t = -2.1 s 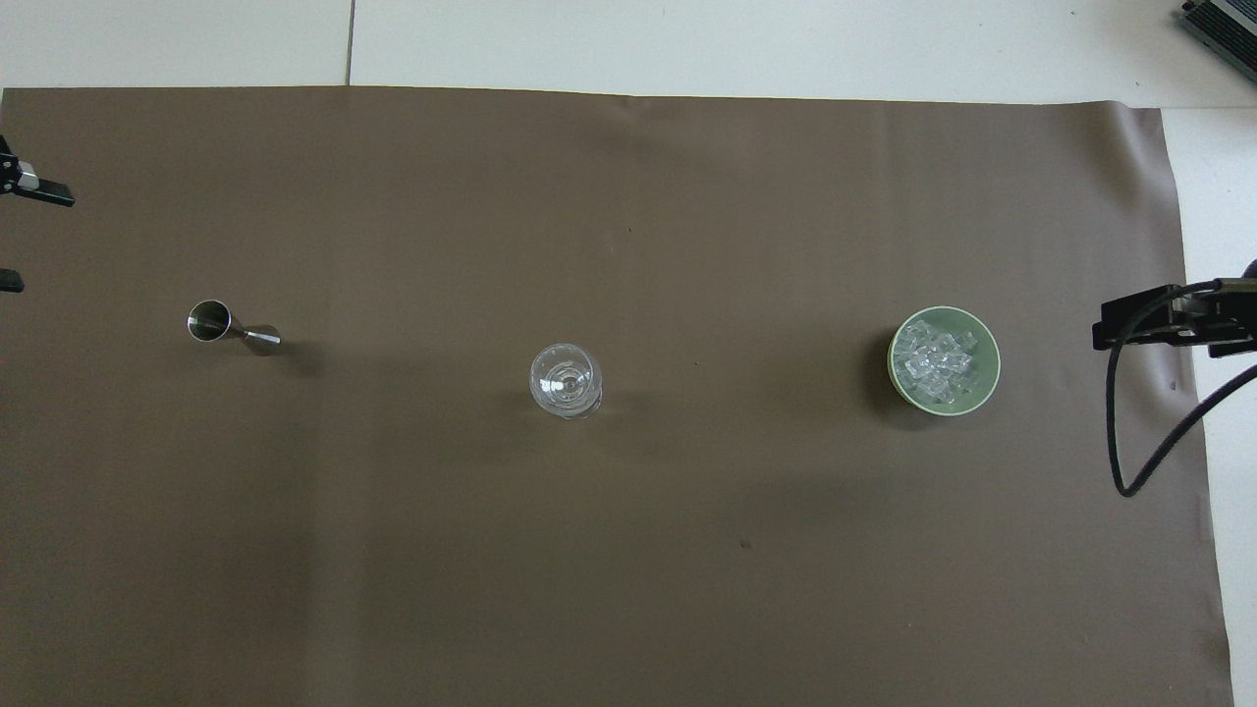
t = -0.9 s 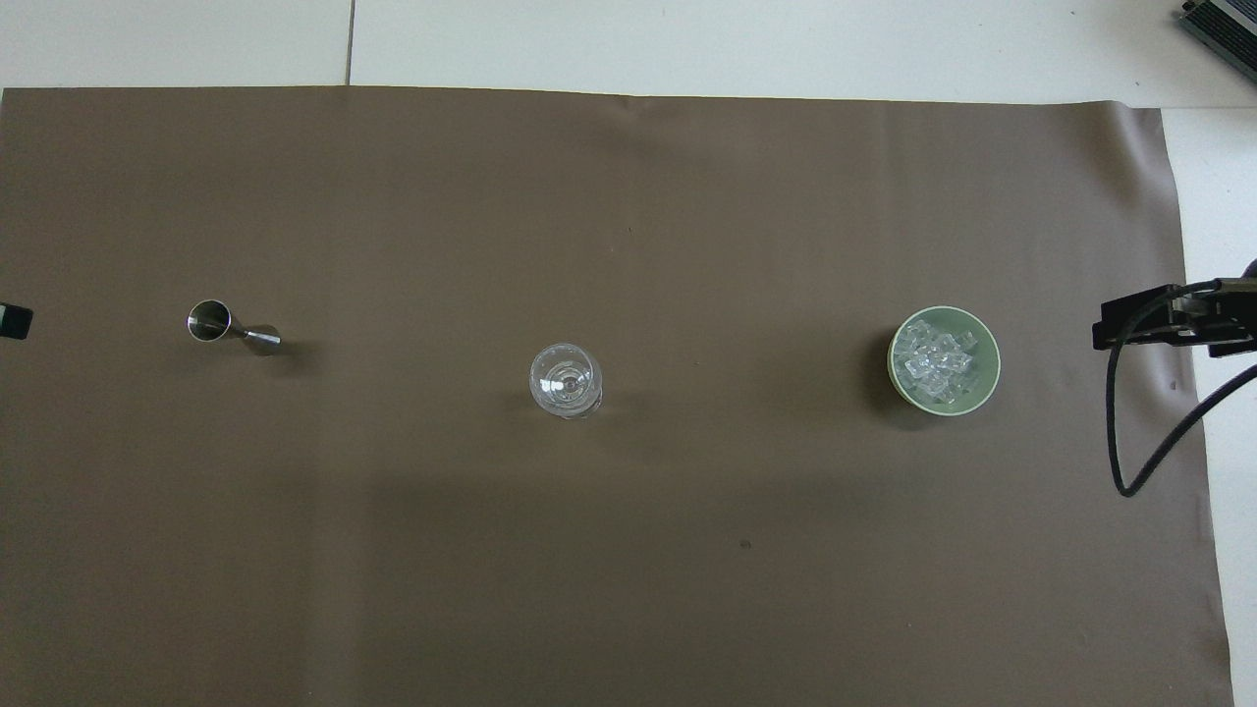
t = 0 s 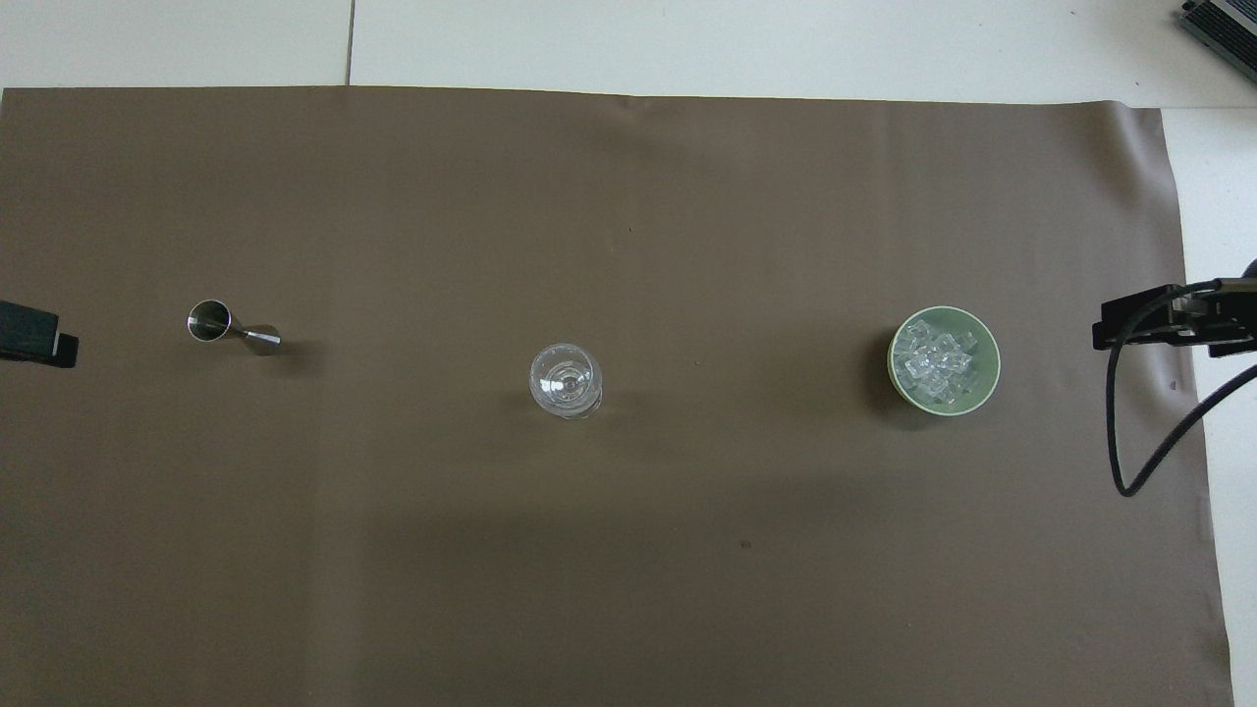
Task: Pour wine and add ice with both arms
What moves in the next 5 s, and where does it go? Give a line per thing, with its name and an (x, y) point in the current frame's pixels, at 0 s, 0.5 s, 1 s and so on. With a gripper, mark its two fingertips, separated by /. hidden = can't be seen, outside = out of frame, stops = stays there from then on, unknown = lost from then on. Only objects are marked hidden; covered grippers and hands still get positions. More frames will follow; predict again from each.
robot's left gripper: (46, 357)/outside (53, 356)/outside outside outside outside outside outside outside (57, 390)/outside (7, 392)/outside outside
robot's right gripper: (1212, 342)/(1103, 335) (1212, 342)/(1103, 335) (1212, 342)/(1103, 335) (1212, 342)/(1103, 335) (1212, 342)/(1103, 335) (1212, 342)/(1103, 335) (1212, 342)/(1103, 335) (1212, 342)/(1103, 335) (1216, 341)/(1106, 335) (1221, 341)/(1110, 332) (1130, 334)/(1036, 328)

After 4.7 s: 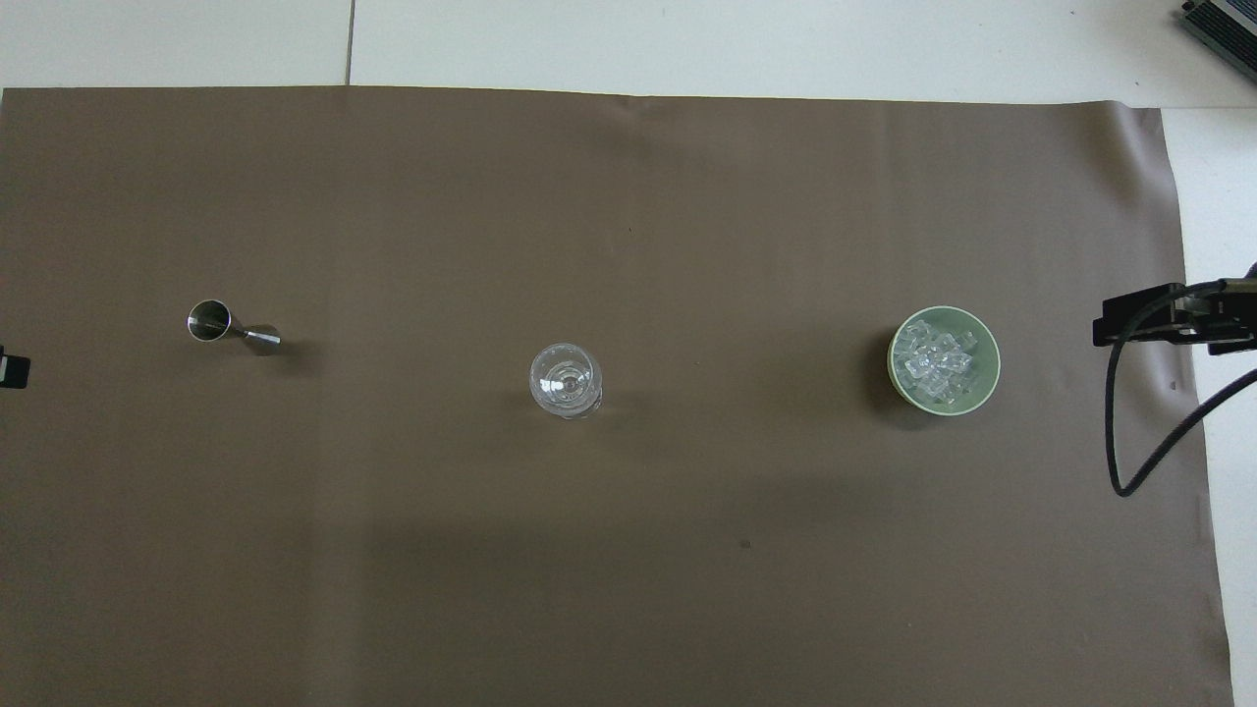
clear ice cube: (937, 361) (937, 361) (937, 361) (937, 361) (937, 361) (938, 359) (945, 347) (948, 327) (921, 308) (831, 321) hidden
robot's right gripper: (1210, 340)/(1101, 332) (1087, 335)/(1001, 329) (1011, 344)/(935, 341) (991, 354)/(919, 353) (978, 369)/(921, 368) (960, 367)/(939, 366) (966, 356)/(947, 356) (978, 339)/(958, 340) (929, 321)/(908, 325) (844, 336)/(821, 340) (703, 395)/(676, 398)

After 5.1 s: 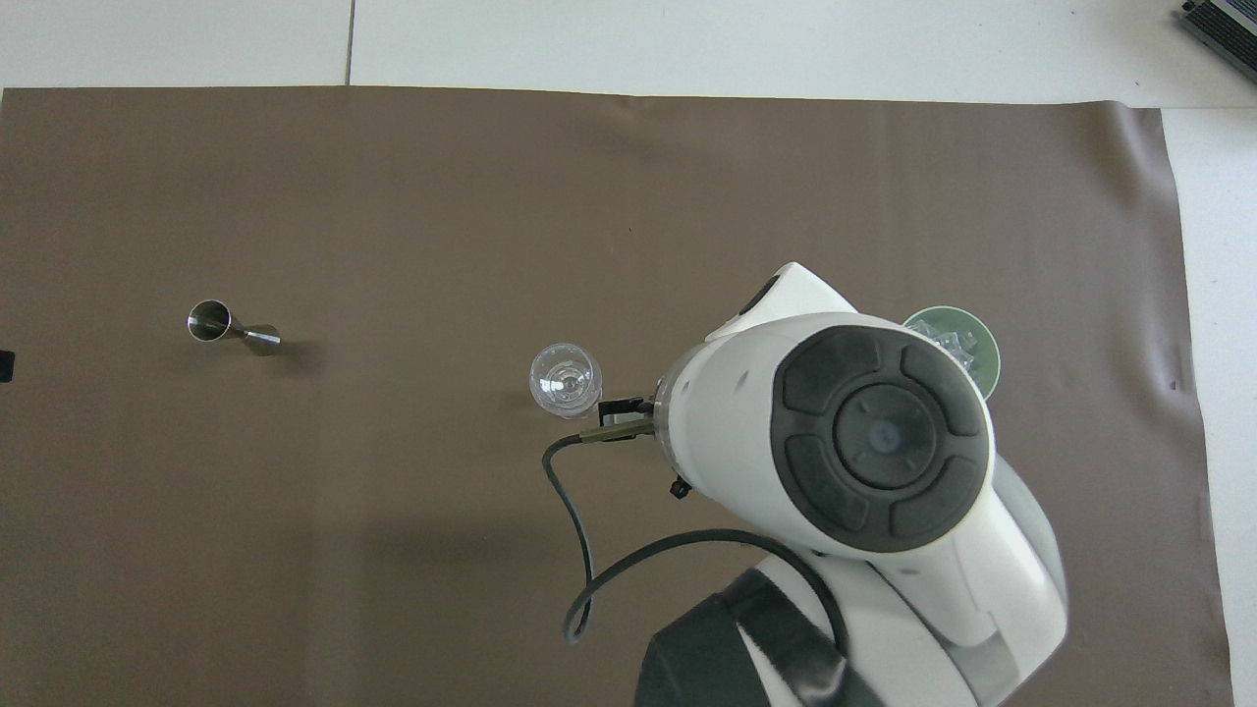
robot's left gripper: outside outside outside outside outside outside outside outside outside (25, 313)/outside (43, 302)/outside
robot's right gripper: (681, 408)/(654, 411) (611, 445)/(584, 449) (572, 403)/(547, 405) (562, 389)/(538, 390) (566, 391)/(543, 393) (570, 387)/(546, 390) (596, 383)/(524, 392) (605, 381)/(518, 392) (666, 357)/(577, 366) (889, 297)/(798, 314) (1059, 308)/(959, 325)

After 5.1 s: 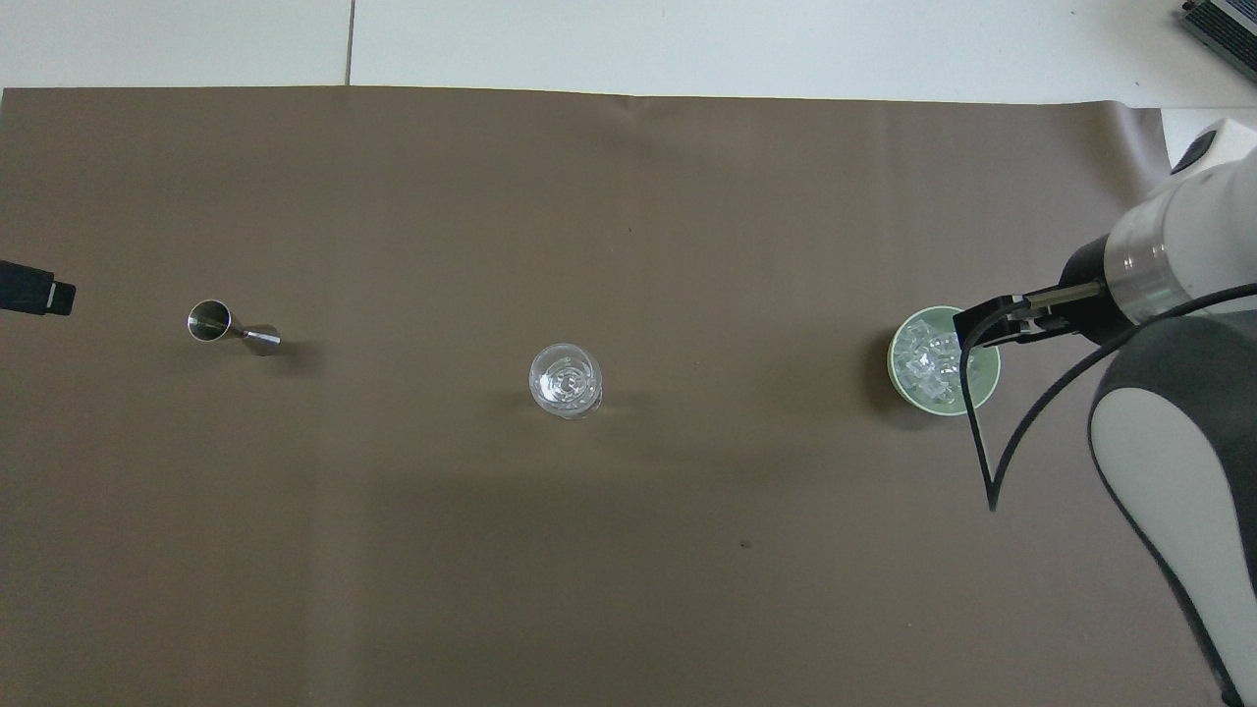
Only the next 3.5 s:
robot's left gripper: (43, 302)/outside (28, 310)/outside (6, 313)/outside (2, 313)/outside (3, 312)/outside outside outside outside
robot's right gripper: (1068, 321)/(967, 337) (1087, 337)/(984, 351) (1106, 337)/(1003, 347) (1106, 337)/(1003, 347) (1106, 337)/(1003, 347) (1106, 337)/(1003, 347) (1120, 336)/(1016, 345) (1205, 341)/(1100, 338)

